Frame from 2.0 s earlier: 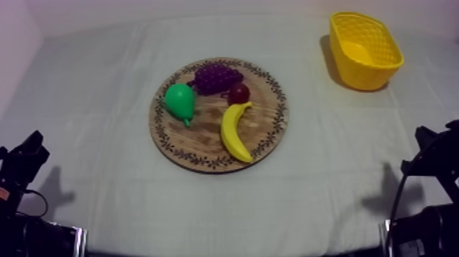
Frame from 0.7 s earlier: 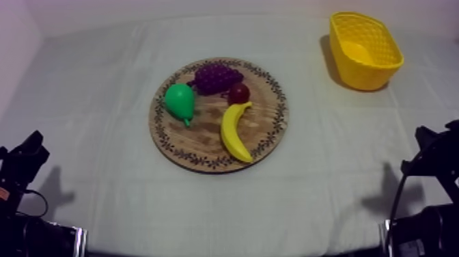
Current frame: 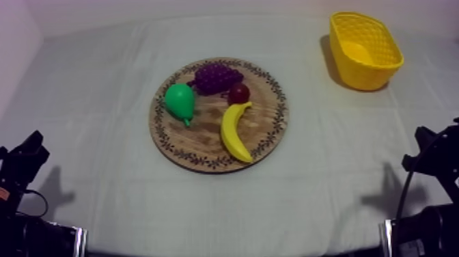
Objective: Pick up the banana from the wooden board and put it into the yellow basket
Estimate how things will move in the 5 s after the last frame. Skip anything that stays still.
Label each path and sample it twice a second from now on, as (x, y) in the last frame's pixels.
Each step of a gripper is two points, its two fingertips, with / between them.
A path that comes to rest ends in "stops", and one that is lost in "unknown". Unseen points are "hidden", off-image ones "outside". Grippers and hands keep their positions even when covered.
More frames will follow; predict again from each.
yellow toy banana: (232, 134) (232, 134) (232, 134) (232, 134) (232, 134) (232, 134) (232, 134) (232, 134) (232, 134) (234, 132) (241, 129)
robot's right gripper: (419, 131)/(419, 131) (418, 128)/(419, 128) (418, 68)/(418, 68) (368, 29)/(369, 28) (295, 107)/(297, 106) (240, 133)/(282, 116) (242, 124)/(282, 112) (228, 119)/(262, 109) (219, 125)/(249, 114) (217, 130)/(244, 117) (217, 129)/(240, 116)

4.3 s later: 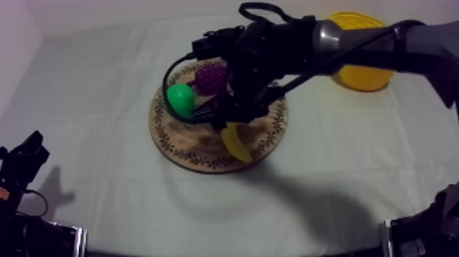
yellow toy banana: (232, 134) (238, 130) (245, 127) (259, 111) (302, 48) (351, 25) (381, 33) (374, 44) (369, 48) hidden hidden
robot's right gripper: (218, 128)/(246, 116) (216, 130)/(241, 117) (222, 127)/(239, 116) (235, 121)/(250, 111) (269, 44)/(285, 39) (345, 2)/(360, 4) (369, 25)/(382, 27) (357, 36)/(370, 38) (353, 41)/(370, 43) (361, 33)/(369, 34) (391, 43)/(392, 43)

